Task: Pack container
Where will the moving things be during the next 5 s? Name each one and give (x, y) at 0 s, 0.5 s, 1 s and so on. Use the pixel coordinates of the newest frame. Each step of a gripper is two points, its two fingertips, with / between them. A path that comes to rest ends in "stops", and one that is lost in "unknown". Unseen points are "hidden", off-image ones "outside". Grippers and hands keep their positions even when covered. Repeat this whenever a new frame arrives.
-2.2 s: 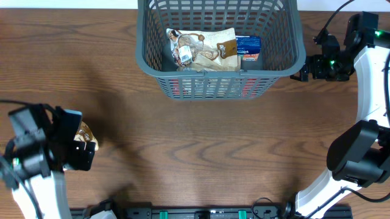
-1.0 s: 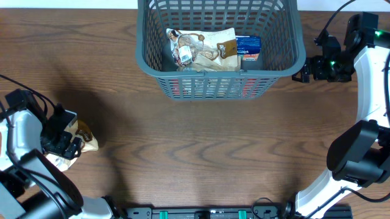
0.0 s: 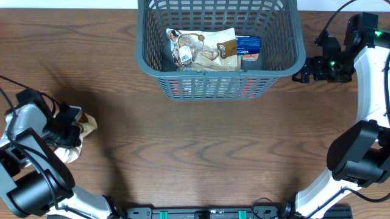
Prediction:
cream and brown snack pouch: (72, 135) (71, 65) hidden (235, 22) (216, 39) stops
left gripper: (75, 137)/(66, 131) (74, 68)/(64, 63) outside (236, 26)/(228, 18) (219, 43)/(211, 37) (200, 31)/(183, 17) (110, 20)/(67, 15) (104, 65)/(52, 62) (121, 105)/(70, 102) (126, 115)/(78, 112) (127, 114)/(78, 112)
right gripper: (292, 78)/(316, 41) (292, 79)/(316, 42) (292, 79)/(316, 42) (292, 80)/(316, 42) (292, 80)/(316, 43) (304, 64)/(324, 28) (320, 44)/(343, 19) (309, 61)/(340, 30) (281, 104)/(321, 84) (269, 129)/(312, 120) (271, 135)/(315, 127)

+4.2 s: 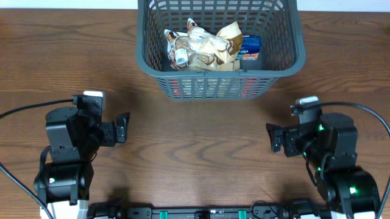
left gripper: (126, 116)/(78, 113) (127, 115)/(78, 112) (127, 114)/(78, 112) (128, 113)/(78, 112) (128, 113)/(78, 112) (128, 113)/(78, 112) (128, 113)/(78, 112) (128, 113)/(78, 112) (128, 113)/(78, 112) (129, 109)/(77, 107) (131, 103)/(74, 99)
right gripper: (268, 125)/(311, 116) (270, 131)/(313, 123) (272, 137)/(316, 130) (274, 142)/(319, 133) (274, 128)/(318, 123) (271, 122)/(314, 118) (270, 124)/(312, 121) (274, 122)/(315, 122) (278, 120)/(319, 124) stops

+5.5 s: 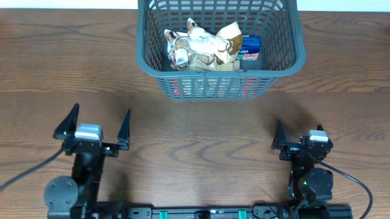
left gripper: (130, 109)/(77, 103) (129, 113)/(81, 111) (128, 117)/(84, 119) (132, 120)/(91, 121) (140, 122)/(98, 120) stops

